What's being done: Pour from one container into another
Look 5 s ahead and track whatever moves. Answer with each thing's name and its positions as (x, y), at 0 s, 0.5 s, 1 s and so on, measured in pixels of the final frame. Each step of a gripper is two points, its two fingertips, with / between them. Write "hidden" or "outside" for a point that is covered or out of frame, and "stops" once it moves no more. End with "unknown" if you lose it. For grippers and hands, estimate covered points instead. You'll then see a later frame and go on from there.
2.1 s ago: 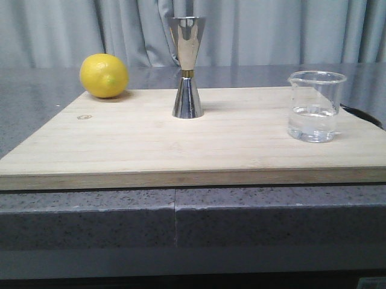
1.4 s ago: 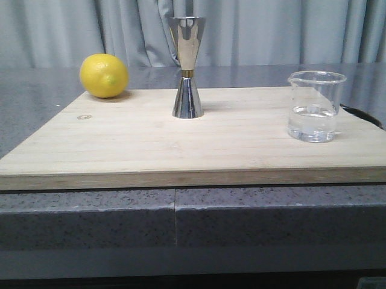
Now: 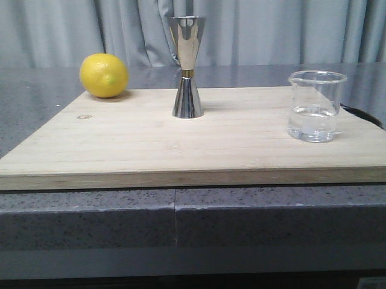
steel double-cone jigger: (188, 67) (188, 67) (188, 67) (188, 67) (188, 67) (188, 67) (188, 67) (188, 67) (188, 67) (188, 67) (189, 59)
robot's left gripper: outside outside outside outside outside outside (122, 36)/(134, 36) (172, 52)/(185, 53) (205, 62)/(219, 65) (207, 63)/(216, 65) (212, 56)/(217, 57)

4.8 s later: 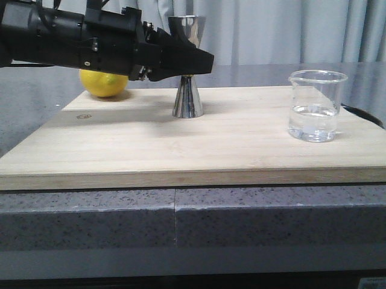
steel double-cone jigger: (188, 67) (192, 46) (192, 30) (192, 20) stops
small clear glass beaker: (315, 106) (315, 106) (315, 106) (315, 106) (315, 106) (315, 106) (315, 106) (315, 106) (315, 106) (316, 106) (310, 84)
robot's left gripper: (209, 63)/(215, 64) (216, 39)/(221, 39) (217, 22)/(222, 22) (218, 9)/(223, 8) stops
robot's right gripper: outside outside outside outside outside (379, 67)/outside (373, 67)/outside (325, 69)/(375, 67) (308, 82)/(352, 80) (304, 83)/(336, 80) (310, 81)/(338, 79)

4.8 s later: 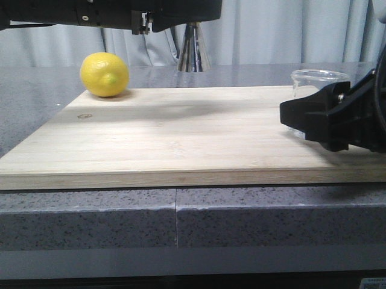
small clear glass beaker: (317, 105) (299, 53) (282, 0) hidden hidden hidden hidden hidden hidden hidden hidden
robot's right gripper: (306, 83)/(333, 80) (300, 51)/(328, 51) outside outside outside outside outside outside outside outside outside

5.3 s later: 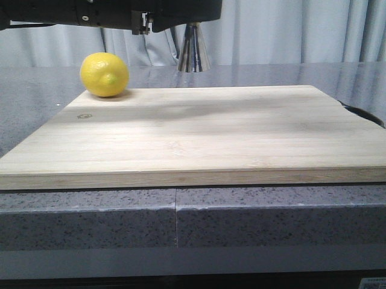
robot's right gripper: outside outside outside outside outside outside outside outside outside (351, 0)/outside outside

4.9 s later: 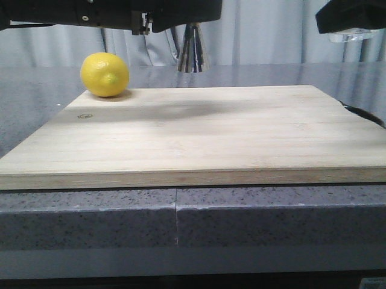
steel double-cone jigger: (192, 20) (192, 20) (192, 20) (192, 20) (192, 20) (192, 20) (192, 20) (192, 20) (193, 43) (192, 51) (185, 60)
small clear glass beaker: (353, 10) (318, 33) (300, 85) stops
robot's left gripper: (218, 9)/(223, 9) (218, 9)/(223, 9) (218, 9)/(223, 9) (218, 9)/(223, 9) (218, 9)/(223, 9) (218, 9)/(223, 9) (218, 9)/(223, 9) (218, 9)/(223, 9) (218, 34)/(223, 34) (215, 42)/(220, 43) (209, 56)/(213, 57)
robot's right gripper: outside (319, 15)/(345, 13) (298, 68)/(322, 65) (292, 75)/(331, 70) (360, 50)/outside outside outside stops

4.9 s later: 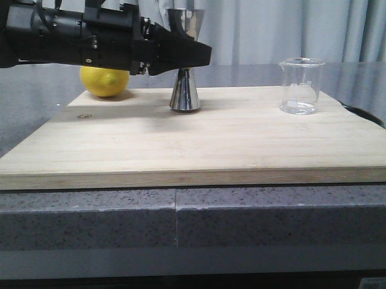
robot's left gripper: (209, 55)/(213, 56) (209, 56)/(213, 57) (209, 69)/(213, 70) (207, 67)/(216, 69) (187, 65)/(200, 69) (70, 12)/(91, 13) outside outside stops

